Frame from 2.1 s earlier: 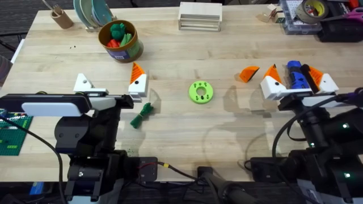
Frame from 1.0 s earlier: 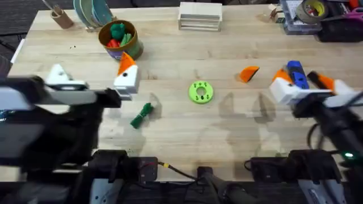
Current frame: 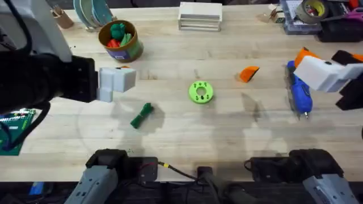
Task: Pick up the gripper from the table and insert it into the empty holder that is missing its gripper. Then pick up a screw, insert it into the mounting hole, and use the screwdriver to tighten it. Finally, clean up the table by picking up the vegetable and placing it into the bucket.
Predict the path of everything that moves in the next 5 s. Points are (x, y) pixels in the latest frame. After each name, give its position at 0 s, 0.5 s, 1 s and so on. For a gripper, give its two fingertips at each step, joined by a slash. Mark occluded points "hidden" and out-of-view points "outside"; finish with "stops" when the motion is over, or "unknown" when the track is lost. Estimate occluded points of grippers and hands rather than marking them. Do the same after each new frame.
left gripper: (57, 69)/(126, 66) (77, 76)/(133, 81) (96, 83)/(141, 95) (116, 91)/(149, 109) (101, 42)/(157, 49) (102, 16)/(169, 17) (113, 5)/(185, 5) (116, 11)/(189, 23) (114, 28)/(183, 61) (121, 44)/(183, 72) (127, 61)/(183, 83)
right gripper: (303, 48)/(337, 52) (301, 51)/(334, 56) (299, 54)/(332, 59) (297, 57)/(330, 62) (297, 57)/(330, 62) (292, 69)/(324, 74) (284, 89)/(316, 94) (281, 97)/(313, 102) stops

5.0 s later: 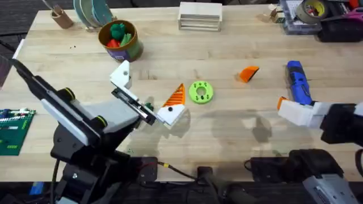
left gripper: (127, 61)/(183, 83) (134, 64)/(186, 89) (140, 68)/(189, 94) (146, 72)/(192, 100) (152, 76)/(195, 106) (158, 80)/(198, 111) stops
right gripper: (281, 97)/(313, 102) (282, 97)/(313, 102) (282, 97)/(314, 102) (284, 94)/(315, 99) (287, 82)/(318, 87) (290, 70)/(320, 75) (270, 74)/(295, 72) (240, 79)/(258, 73) (240, 80)/(257, 73) (241, 79)/(254, 73) (245, 75)/(251, 72)

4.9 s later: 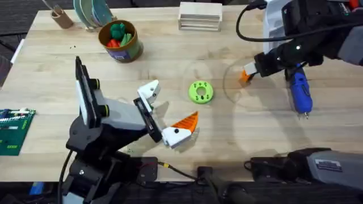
orange gripper fingertip: (248, 74) (252, 66) (258, 50) (232, 63) (201, 78) (172, 94) (170, 92) (167, 91) (162, 90) (156, 89) (155, 88)
left gripper: (158, 80)/(198, 111) (158, 80)/(198, 111) (158, 80)/(198, 111) (158, 80)/(198, 111) (158, 80)/(198, 111) (158, 80)/(198, 111) (158, 80)/(198, 111) (157, 80)/(197, 111) (155, 79)/(196, 107) (152, 78)/(195, 104) (150, 78)/(193, 101)
right gripper: (244, 77)/(250, 74) (249, 68)/(254, 65) (255, 46)/(258, 48) (230, 60)/(232, 63) (199, 76)/(201, 80) (170, 92)/(173, 96) (168, 90)/(171, 95) (164, 88)/(168, 93) (159, 87)/(162, 92) (154, 86)/(157, 91) (151, 85)/(154, 90)

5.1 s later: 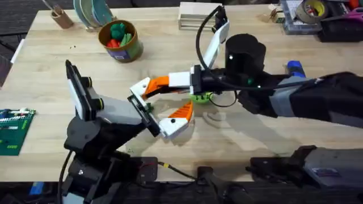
orange gripper fingertip: (154, 87) (153, 86) (151, 84) (151, 84) (167, 97) (171, 99) (170, 98) (165, 92) (159, 86) stops
left gripper: (149, 78)/(192, 101) (149, 77)/(192, 101) (146, 76)/(189, 99) (147, 76)/(190, 99) (166, 86)/(201, 124) (188, 97)/(202, 129) (187, 96)/(202, 126) (181, 89)/(199, 116) (174, 80)/(195, 107) stops
right gripper: (150, 84)/(154, 90) (148, 83)/(151, 88) (146, 80)/(150, 86) (147, 80)/(150, 86) (150, 99)/(156, 103) (165, 78)/(173, 83) (186, 56)/(196, 56) (208, 69)/(228, 60) (204, 83)/(224, 72) (197, 96)/(219, 80) (197, 99)/(217, 84)

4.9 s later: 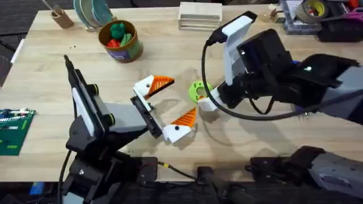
right gripper: (197, 99)/(217, 84) (196, 99)/(214, 85) (193, 98)/(209, 87) (196, 96)/(205, 90) (194, 99)/(206, 91) (194, 98)/(205, 91) (194, 98)/(205, 91) (193, 99)/(205, 92) (195, 97)/(203, 93) (196, 95)/(201, 93) (196, 90)/(201, 88)

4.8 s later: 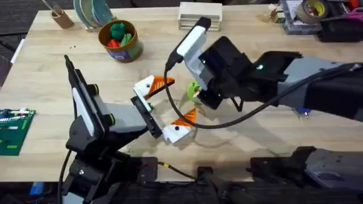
right gripper: (196, 93)/(201, 91) (196, 86)/(200, 83) (181, 62)/(185, 59) (167, 38)/(171, 35) (152, 57)/(156, 53) (137, 75)/(141, 72) (136, 80)/(140, 77) (139, 81)/(143, 78) (139, 85)/(145, 80) (139, 90)/(147, 81) (142, 86)/(152, 76)

